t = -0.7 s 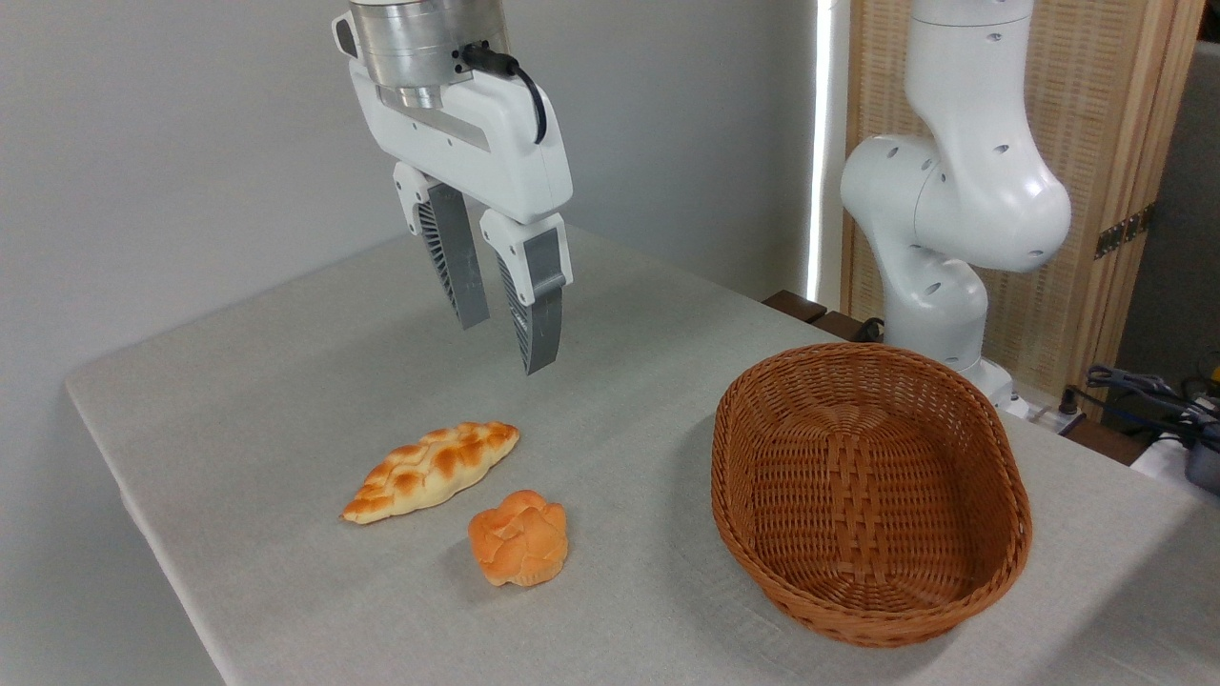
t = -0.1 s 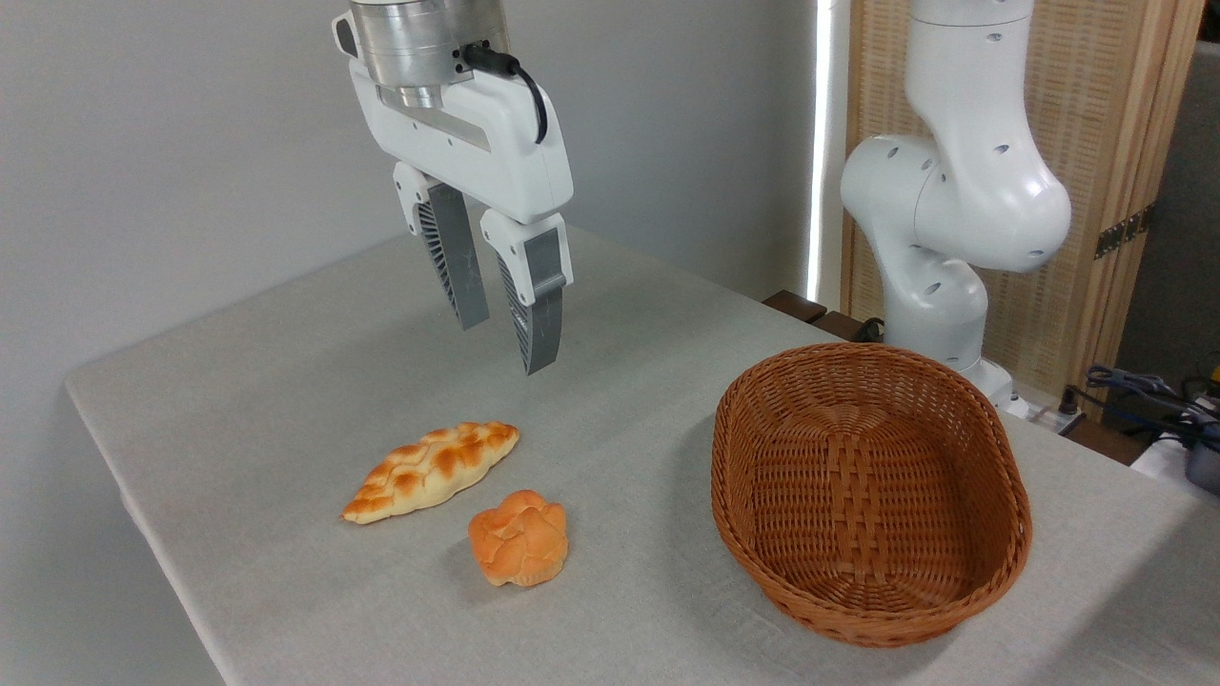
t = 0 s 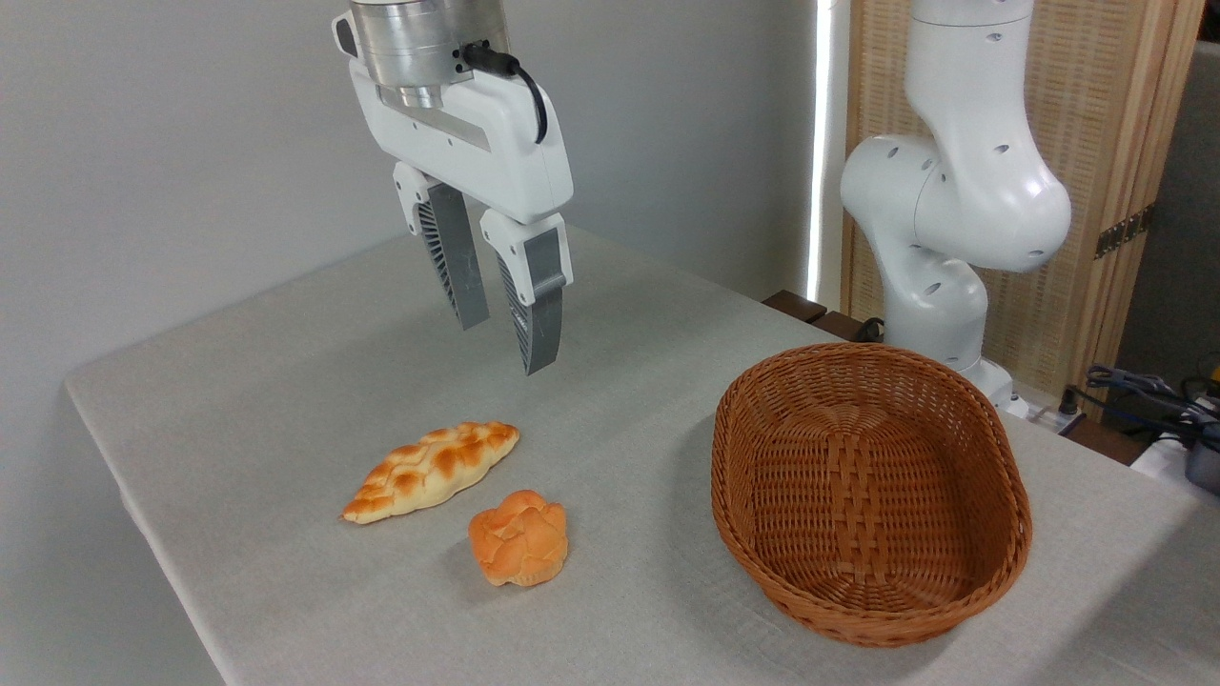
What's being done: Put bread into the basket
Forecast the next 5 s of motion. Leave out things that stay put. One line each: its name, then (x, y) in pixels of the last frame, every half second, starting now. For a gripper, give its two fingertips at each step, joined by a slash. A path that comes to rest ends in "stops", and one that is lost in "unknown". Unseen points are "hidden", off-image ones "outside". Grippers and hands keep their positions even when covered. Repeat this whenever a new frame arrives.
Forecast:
long braided bread: (431, 471) (431, 471) (431, 471) (431, 471) (431, 471) (432, 470) (432, 469) (419, 465) (411, 440) (559, 399) (708, 358)
white gripper with gray fingers: (541, 368)/(475, 324) (511, 364)/(450, 318) (485, 394)/(433, 348) (462, 448)/(422, 401) (461, 465)/(422, 418) (458, 475)/(421, 427) (454, 480)/(421, 437) (437, 466)/(416, 441) (430, 440)/(409, 416) (576, 400)/(557, 378) (722, 359)/(706, 341)

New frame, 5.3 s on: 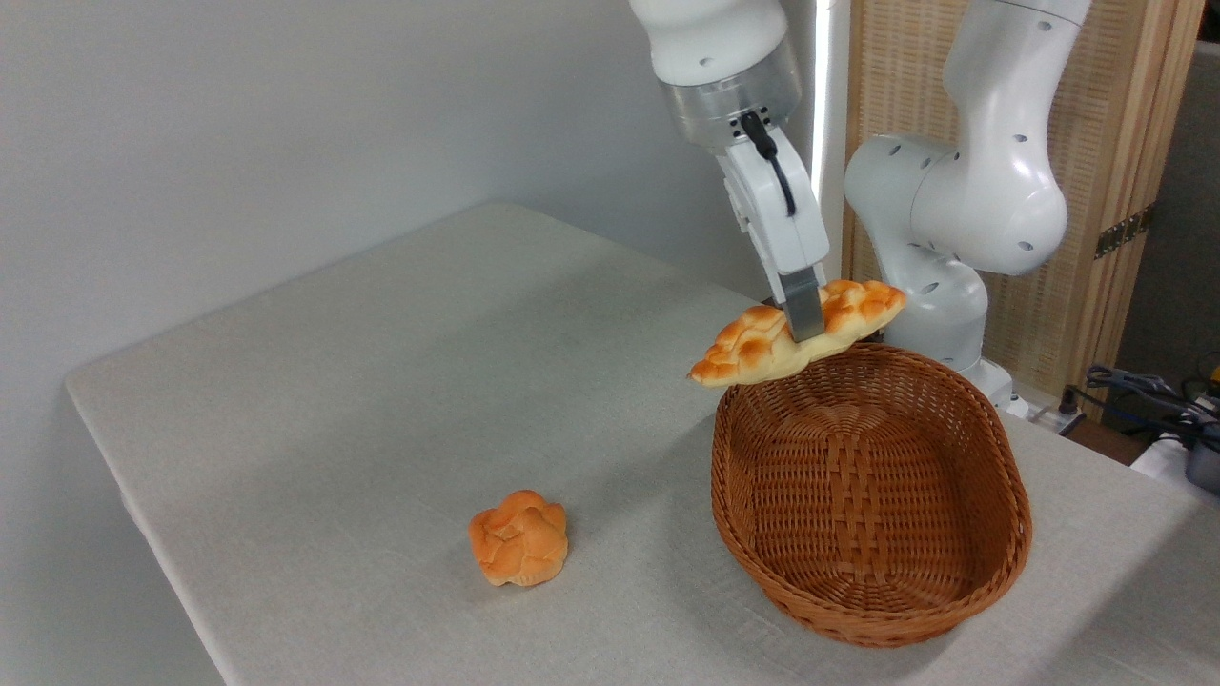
long braided bread: (797, 333) (809, 342) (820, 351) (827, 358) (833, 412) (836, 425) stops
white gripper with gray fingers: (810, 335)/(795, 318) (820, 351)/(805, 333) (831, 366)/(815, 348) (837, 377)/(820, 354) (838, 382)/(815, 346) (770, 346)/(750, 308) (617, 327)/(568, 271) (510, 338)/(445, 290) (522, 353)/(453, 308) (534, 359)/(463, 317) (534, 360)/(463, 318)

